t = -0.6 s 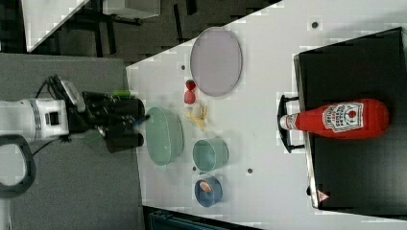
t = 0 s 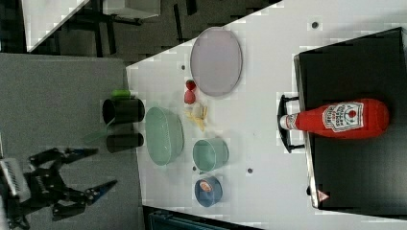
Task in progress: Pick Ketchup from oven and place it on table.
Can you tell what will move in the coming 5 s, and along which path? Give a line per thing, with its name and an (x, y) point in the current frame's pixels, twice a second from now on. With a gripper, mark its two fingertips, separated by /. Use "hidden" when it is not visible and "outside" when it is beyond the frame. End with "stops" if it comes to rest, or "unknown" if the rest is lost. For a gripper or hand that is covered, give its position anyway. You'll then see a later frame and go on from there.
red ketchup bottle: (340, 119) (340, 119) (340, 119) (340, 119) (343, 119) (346, 119) (344, 117) (316, 110) (229, 101) (147, 93) (183, 112)
robot gripper: (98, 151)/(117, 182) (172, 136)/(187, 173) (246, 121)/(257, 165) (319, 106)/(327, 157) (329, 105)/(333, 148) (336, 104)/(338, 140) (336, 100)/(337, 134) (308, 94)/(312, 129) (223, 89)/(235, 119) (143, 84)/(163, 109) (179, 104)/(195, 126)

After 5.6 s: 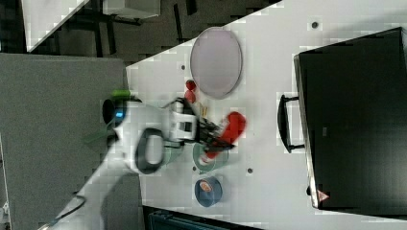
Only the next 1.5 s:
red ketchup bottle: (225, 135) (242, 134) (254, 133) (254, 133)
robot gripper: (223, 128)/(235, 147) (224, 120)/(236, 140) (208, 110)/(222, 132) (158, 99)/(174, 122)

